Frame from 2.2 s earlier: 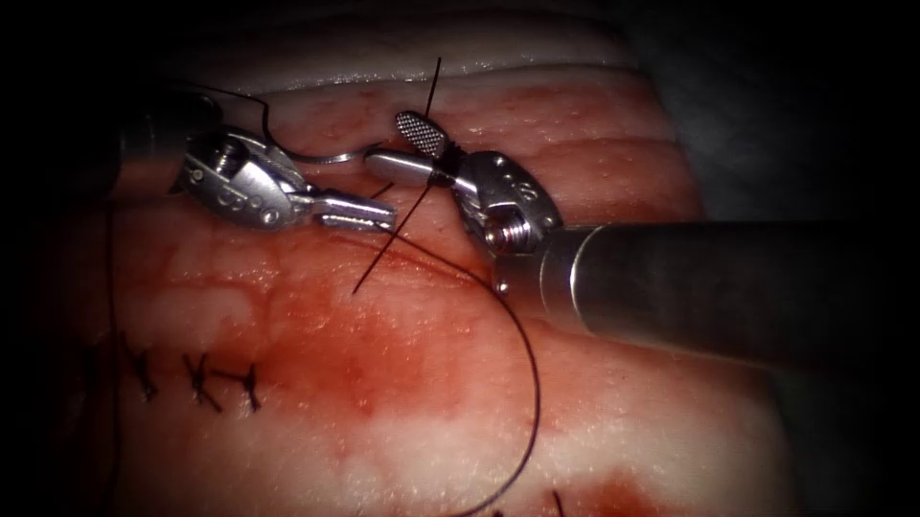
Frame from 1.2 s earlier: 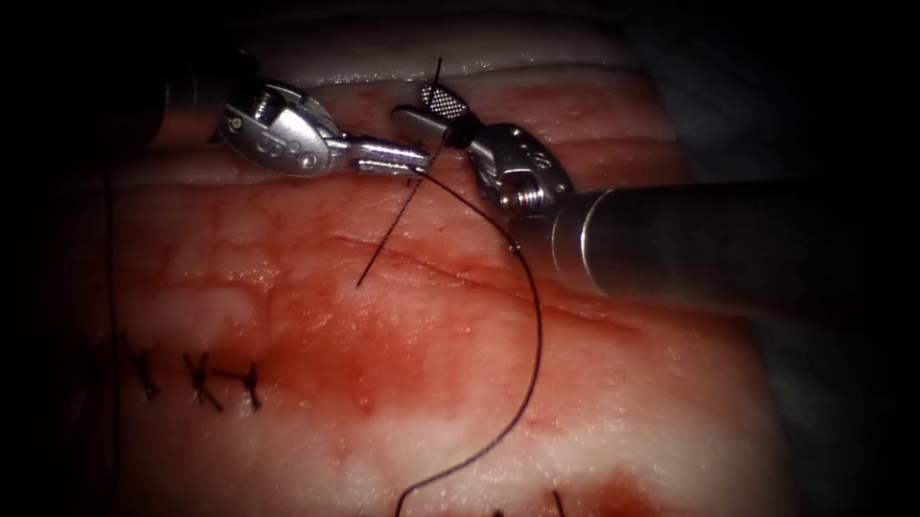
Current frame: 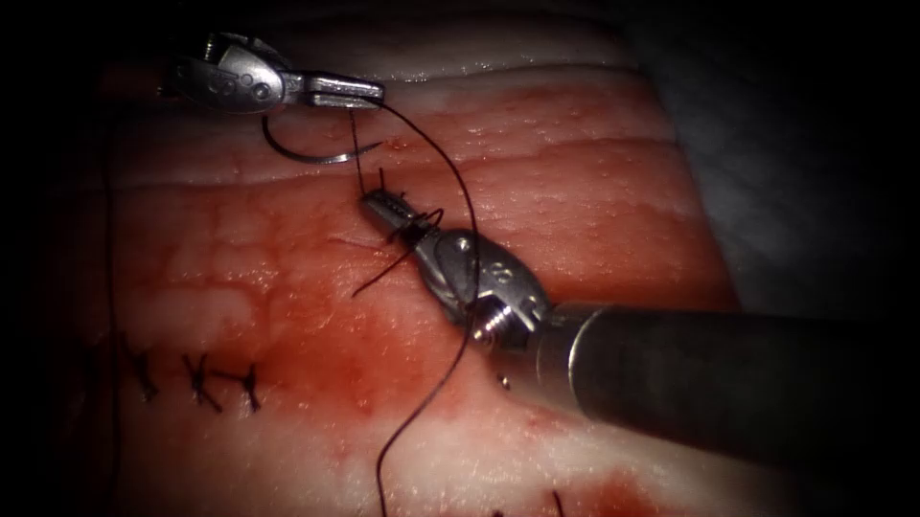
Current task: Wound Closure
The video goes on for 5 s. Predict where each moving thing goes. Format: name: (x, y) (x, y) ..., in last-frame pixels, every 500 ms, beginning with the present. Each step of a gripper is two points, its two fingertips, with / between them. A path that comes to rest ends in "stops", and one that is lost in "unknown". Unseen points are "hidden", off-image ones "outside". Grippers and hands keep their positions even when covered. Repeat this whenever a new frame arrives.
black suture thread: (359, 280) (353, 265) (344, 258) (342, 256) (341, 259) (340, 262) (340, 264) (343, 264) (343, 265) (319, 267) (250, 281)
left gripper: (384, 89)/(382, 103) (429, 33)/(427, 46) (444, 7)/(441, 20) outside outside outside outside outside outside outside (333, 26)/(328, 45)
right gripper: (372, 192)/(364, 201) (371, 250)/(362, 257) (365, 275)/(355, 284) (365, 267)/(353, 275) (341, 296)/(330, 305) (317, 325)/(306, 335) (298, 348)/(288, 359) (300, 350)/(290, 362) (295, 353)/(275, 381) (303, 332)/(252, 399) (375, 263)/(333, 342)

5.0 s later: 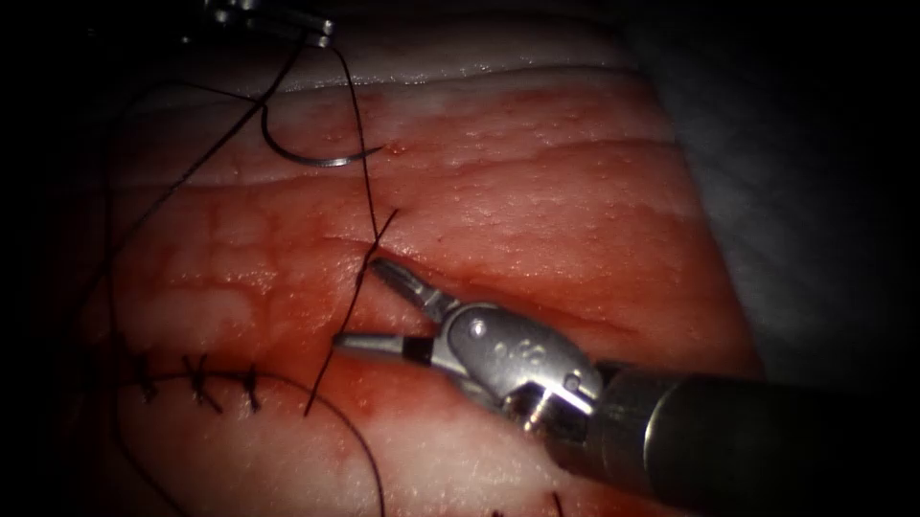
black suture thread: (250, 281) (253, 304) (247, 315) (244, 316) (241, 313) (239, 313) (239, 316) stops
left gripper: (333, 26)/(328, 45) (316, 190)/(309, 211) (309, 274)/(303, 295) (285, 289)/(280, 306) (252, 227)/(252, 243) (260, 211)/(263, 223) (287, 200)/(289, 214) (286, 213)/(287, 227) (284, 226)/(286, 241) (282, 236)/(283, 251) (280, 249)/(279, 265)
right gripper: (375, 263)/(333, 342) (326, 280)/(323, 292) (246, 217)/(244, 230) (207, 165)/(206, 180) (233, 164)/(231, 178) (247, 177)/(247, 192) (273, 276)/(280, 292) (281, 308)/(306, 331) (290, 340)/(331, 371) (302, 373)/(337, 397) (314, 380)/(326, 387)

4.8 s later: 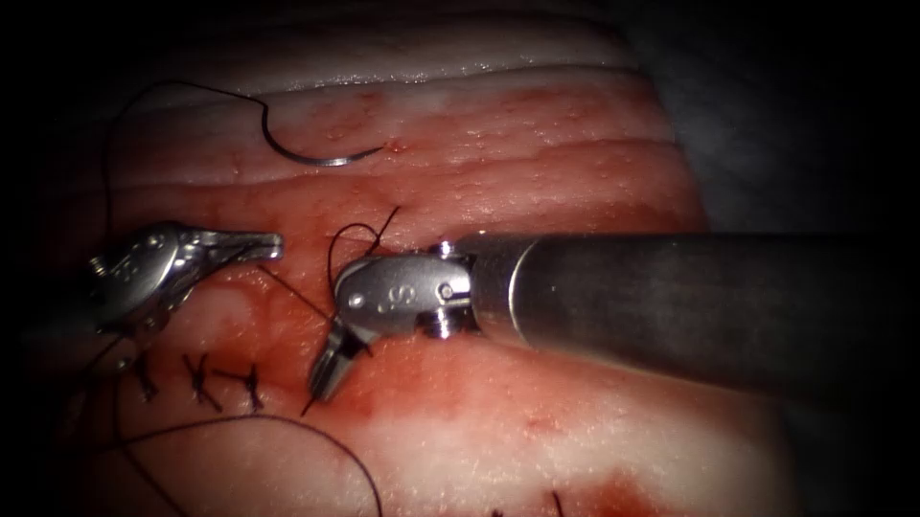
black suture thread: (241, 322) (244, 322) (247, 330) (256, 339) (263, 345) (267, 348) (267, 348) (264, 346) (257, 334) (251, 307) (249, 287)
left gripper: (280, 238)/(280, 254) (279, 266)/(277, 281) (303, 337)/(299, 355) (270, 450)/(261, 456) (250, 515)/(239, 515) outside outside (269, 515)/(256, 515) (289, 352)/(277, 372) (358, 181)/(348, 206) (385, 108)/(376, 130)
right gripper: (312, 393)/(323, 401) (318, 359)/(329, 366) (335, 300)/(348, 309) (362, 241)/(373, 250) (379, 195)/(389, 204) (382, 169)/(391, 178) (375, 166)/(384, 175) (370, 130)/(386, 174) (395, 111)/(419, 181) (311, 175)/(316, 199) (256, 202)/(256, 216)

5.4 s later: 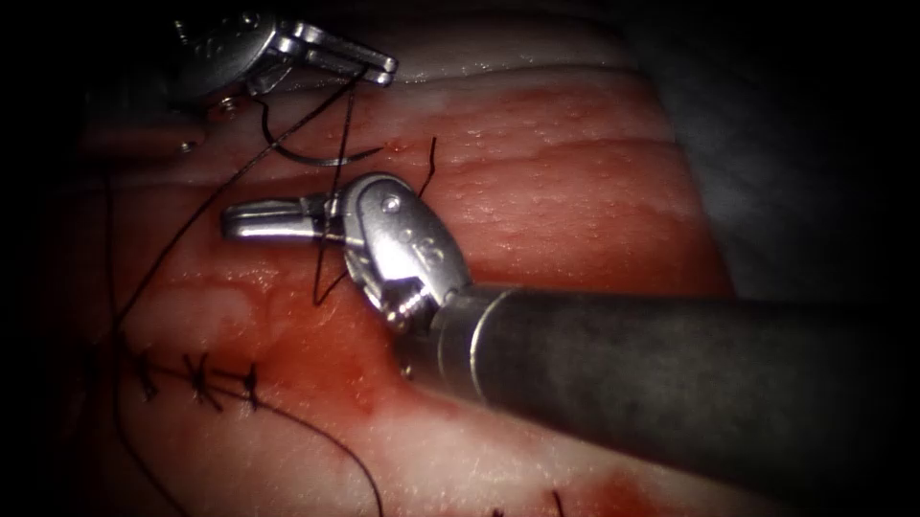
black suture thread: (247, 273) (250, 273) (256, 284) (259, 286) (262, 288) (265, 290) (266, 290) (268, 285) (270, 273) (272, 261) (288, 256)
left gripper: (397, 63)/(388, 83) (348, 95)/(342, 112) (338, 159)/(331, 177) (375, 176)/(368, 193) (412, 192)/(406, 209) (439, 204)/(433, 221) (427, 200)/(421, 216) (420, 197)/(414, 213) outside outside outside
right gripper: (224, 214)/(224, 230) (296, 136)/(292, 152) (328, 138)/(323, 155) (368, 148)/(354, 167) (409, 158)/(385, 179) (439, 164)/(410, 184) (429, 153)/(413, 166) (416, 163)/(407, 172) (399, 203)/(390, 214) (382, 244)/(372, 256) (363, 275)/(353, 288)

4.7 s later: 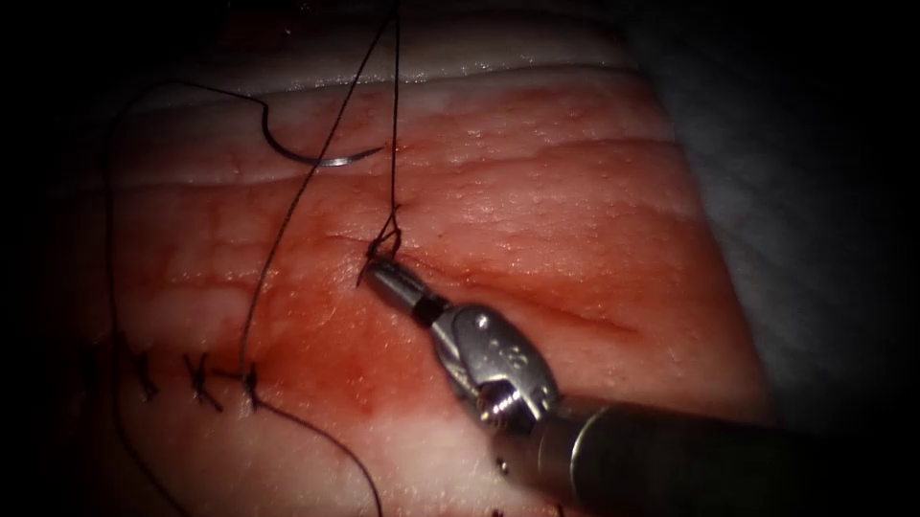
black suture thread: (273, 256) (297, 256) (306, 256) (284, 259) (254, 263) (239, 265) stops
left gripper: outside outside outside outside (293, 4)/(286, 17) (291, 3)/(284, 15) (288, 1)/(282, 12) (286, 0)/(280, 10) outside outside (310, 0)/(305, 3)
right gripper: (375, 260)/(365, 273) (355, 284)/(345, 297) (350, 305)/(340, 316) (382, 303)/(359, 335) (423, 296)/(383, 354) (439, 271)/(394, 337) (438, 233)/(397, 296) (416, 205)/(376, 266) (363, 188)/(320, 251) (330, 171)/(291, 236) (320, 163)/(281, 227)

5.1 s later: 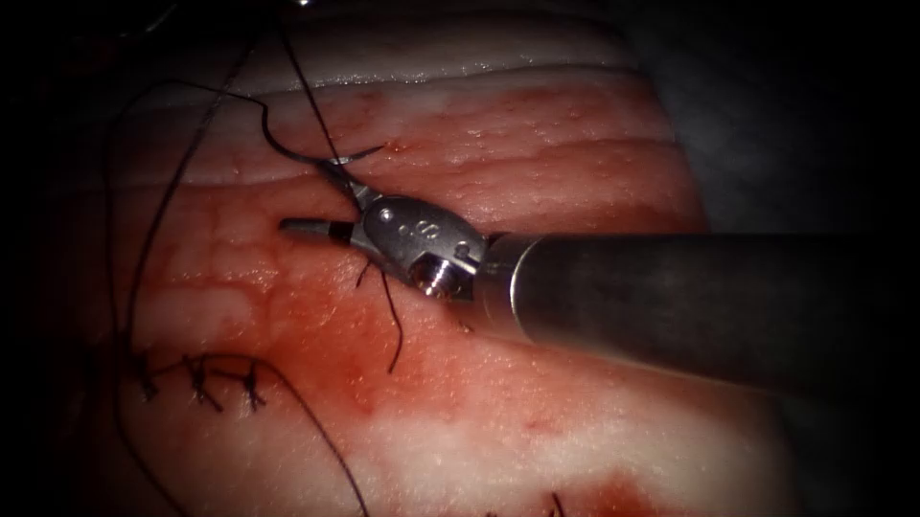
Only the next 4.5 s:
black suture thread: (236, 267) (236, 267) (248, 270) (273, 276) (346, 293) (419, 309) (440, 305) (334, 258) (351, 309) (379, 330)
left gripper: (310, 0)/(305, 3) (321, 3)/(312, 22) outside outside outside (799, 141)/(785, 208) (753, 104)/(721, 230) (585, 101)/(548, 258) (503, 218)/(453, 377) (523, 364)/(466, 480)
right gripper: (319, 162)/(280, 225) (312, 165)/(305, 174) (484, 144)/(455, 182) (621, 128)/(575, 188) outside outside outside (765, 66)/(760, 72) (730, 82)/(726, 89) (704, 93)/(700, 101)

